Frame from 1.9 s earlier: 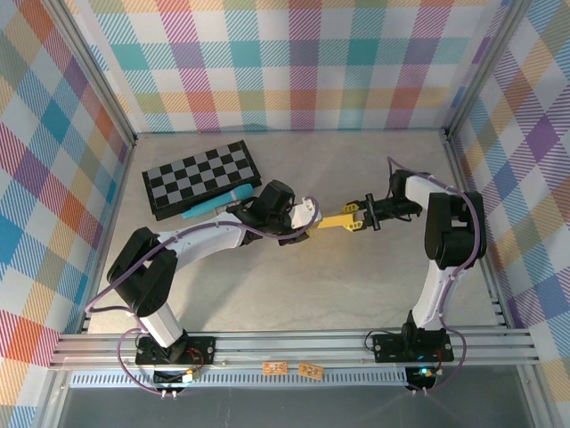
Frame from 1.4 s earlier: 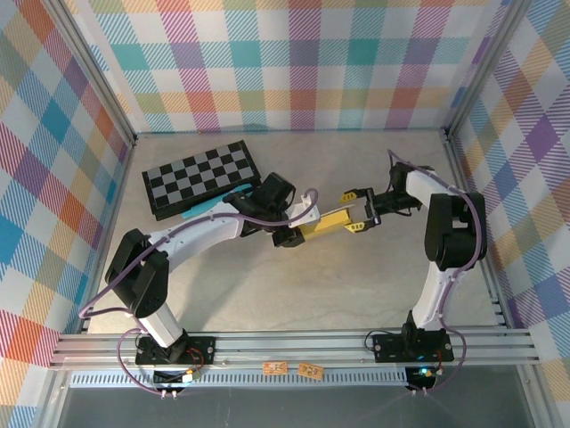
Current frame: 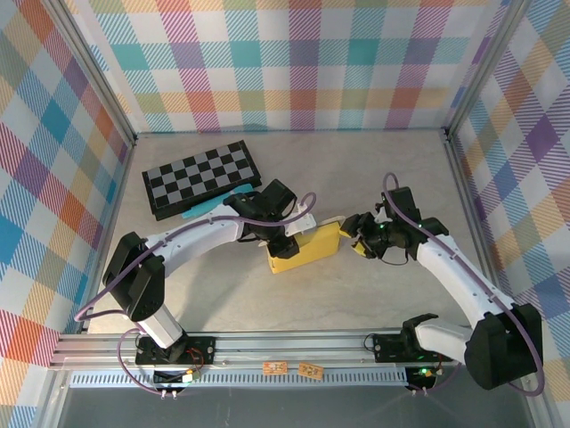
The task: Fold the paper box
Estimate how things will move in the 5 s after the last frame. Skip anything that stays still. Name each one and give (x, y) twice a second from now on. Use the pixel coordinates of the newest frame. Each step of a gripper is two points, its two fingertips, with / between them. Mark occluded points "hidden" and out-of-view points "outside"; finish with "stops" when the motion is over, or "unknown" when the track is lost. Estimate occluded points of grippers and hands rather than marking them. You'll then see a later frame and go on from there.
yellow paper box: (305, 245) (304, 245) (305, 245) (299, 245) (293, 245) stops
robot's left gripper: (291, 242)/(295, 251) (292, 242)/(296, 251) (292, 242)/(297, 253) (293, 243)/(297, 252) (280, 242)/(282, 252) (273, 241)/(274, 251) stops
robot's right gripper: (341, 232)/(351, 245) (338, 227)/(347, 238) (339, 230)/(344, 235) (347, 207)/(359, 209) (344, 220)/(353, 214) (331, 231)/(337, 221) (326, 224)/(330, 216) (324, 225)/(327, 220) stops

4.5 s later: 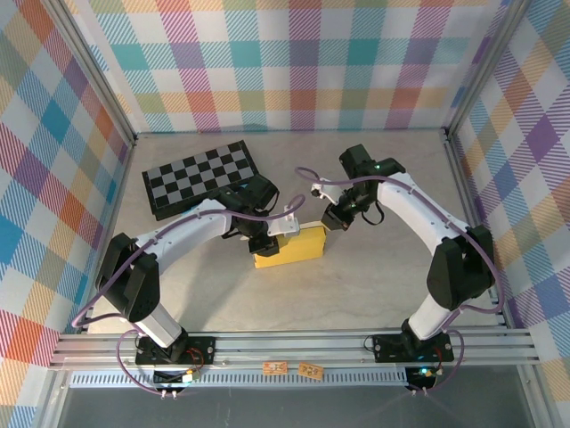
robot's left gripper: (273, 240)/(275, 250) (273, 240)/(275, 250) (274, 239)/(276, 249) (275, 237)/(278, 246) (274, 237)/(279, 246) (273, 230)/(283, 242) (259, 207)/(274, 219) (233, 233)/(249, 235) (232, 255)/(243, 244) (246, 244)/(252, 234) (245, 248)/(250, 239)

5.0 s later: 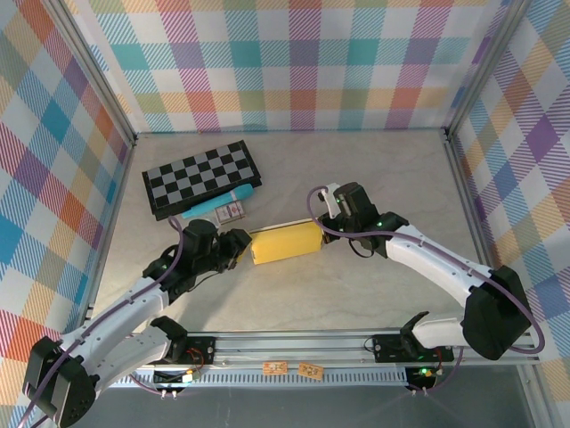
robot's left gripper: (245, 248)/(250, 239) (248, 245)/(253, 237) (250, 244)/(252, 241) (237, 235)/(247, 226) (234, 228)/(246, 230) (239, 228)/(250, 231) (243, 228)/(248, 230) (249, 227)/(250, 227) (253, 231)/(253, 231) stops

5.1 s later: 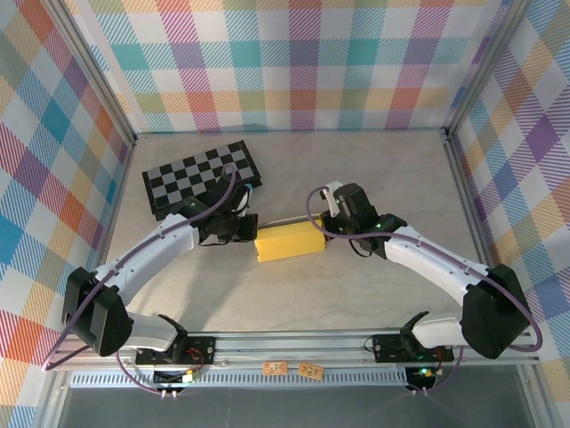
robot's left gripper: (253, 235)/(253, 235) (253, 237)/(253, 237) (255, 236)/(255, 236) (255, 237)/(255, 237) (255, 236)/(255, 236) (255, 236)/(255, 236) (255, 236)/(255, 236) (249, 246)/(258, 245) (245, 251)/(256, 237) (258, 244)/(260, 224) (259, 249)/(259, 230)
robot's right gripper: (324, 218)/(324, 217) (325, 219)/(325, 219) (324, 231)/(337, 229) (328, 207)/(345, 216) (323, 221)/(331, 245) (322, 220)/(326, 242) (323, 224)/(326, 239) stops

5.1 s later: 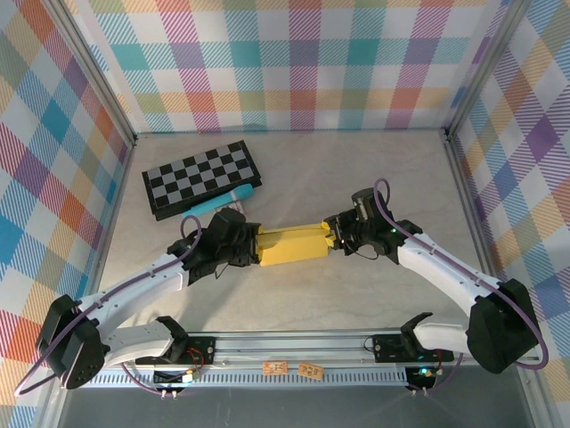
yellow paper box: (293, 244) (293, 245) (293, 245) (294, 245) (295, 245) (296, 245) (298, 245) (300, 245) (302, 244) (313, 228) (324, 210)
robot's left gripper: (261, 249)/(261, 232) (261, 247)/(261, 238) (261, 246)/(261, 242) (261, 252)/(262, 243) (262, 252)/(263, 245) (265, 247)/(266, 244) (267, 247)/(268, 244) (269, 248)/(270, 245) (270, 249)/(270, 245) (254, 241)/(262, 226) (241, 238)/(249, 226)
robot's right gripper: (324, 228)/(326, 237) (324, 229)/(326, 237) (325, 234)/(326, 239) (326, 238)/(327, 241) (325, 237)/(327, 241) (327, 234)/(335, 251) (307, 233)/(316, 257) (296, 220)/(304, 244) (297, 231)/(302, 248) (312, 216)/(314, 225) (329, 224)/(333, 246)

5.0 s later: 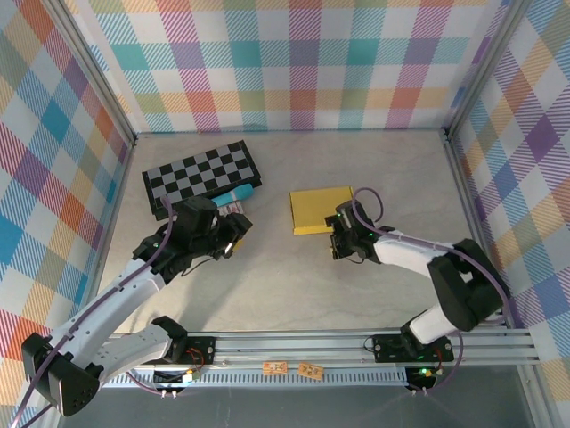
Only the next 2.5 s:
robot's left gripper: (241, 238)/(249, 226) (210, 210)/(232, 188) (153, 230)/(187, 215) (161, 238)/(194, 232) (178, 218)/(208, 215) (180, 212)/(209, 209)
robot's right gripper: (328, 224)/(333, 245) (371, 190)/(393, 214) (396, 239)/(429, 247) (383, 212)/(412, 215) (376, 204)/(404, 204) (375, 205)/(403, 204)

